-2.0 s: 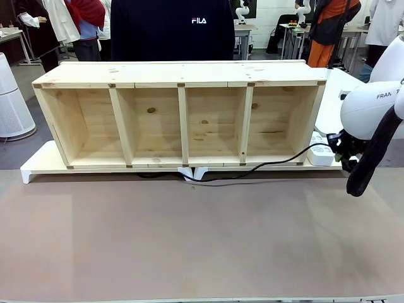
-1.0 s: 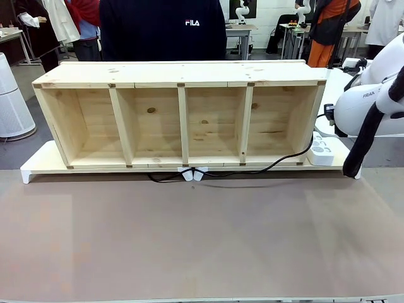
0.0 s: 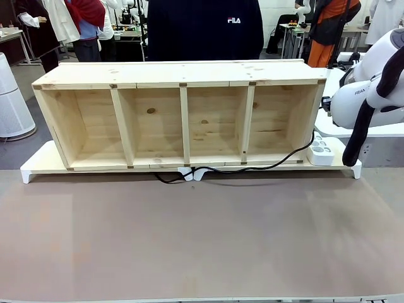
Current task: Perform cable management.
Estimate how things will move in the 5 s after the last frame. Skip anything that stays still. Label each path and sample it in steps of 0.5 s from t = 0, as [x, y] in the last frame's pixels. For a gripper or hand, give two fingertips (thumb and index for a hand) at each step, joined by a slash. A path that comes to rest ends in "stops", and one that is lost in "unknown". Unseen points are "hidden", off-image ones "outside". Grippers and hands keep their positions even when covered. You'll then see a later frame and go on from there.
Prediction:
black power cable with plug: [251, 168] [252, 168] [251, 169] [251, 169] [251, 169] [251, 169] [251, 169] [254, 170] [259, 173] [259, 170] [259, 176]
human hand: outside outside outside outside [319, 110]/[317, 121] [319, 109]/[316, 120] [320, 110]/[317, 120] [322, 112]/[319, 122] [324, 113]/[323, 124] outside [331, 102]/[336, 110]
robot's right gripper: [334, 115]/[329, 115] [335, 115]/[330, 115] [334, 115]/[329, 115] [334, 115]/[329, 115] [334, 115]/[329, 115] [336, 116]/[328, 115] [344, 115]/[323, 114] [350, 112]/[322, 112] stops

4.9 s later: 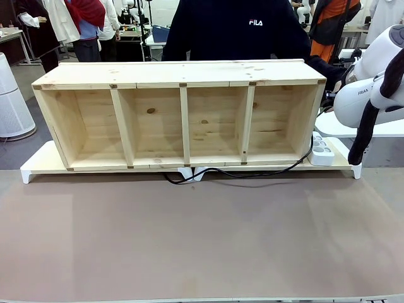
black power cable with plug: [259, 175] [259, 180] [256, 176] [254, 174] [255, 181] [256, 185] stops
human hand: [332, 101]/[338, 109] [327, 106]/[324, 114] [324, 108]/[320, 116] [321, 110]/[316, 118] [321, 114]/[317, 122] [319, 120]/[319, 126] [316, 127]/[322, 130] [314, 130]/[320, 132] [314, 132]/[319, 134] stops

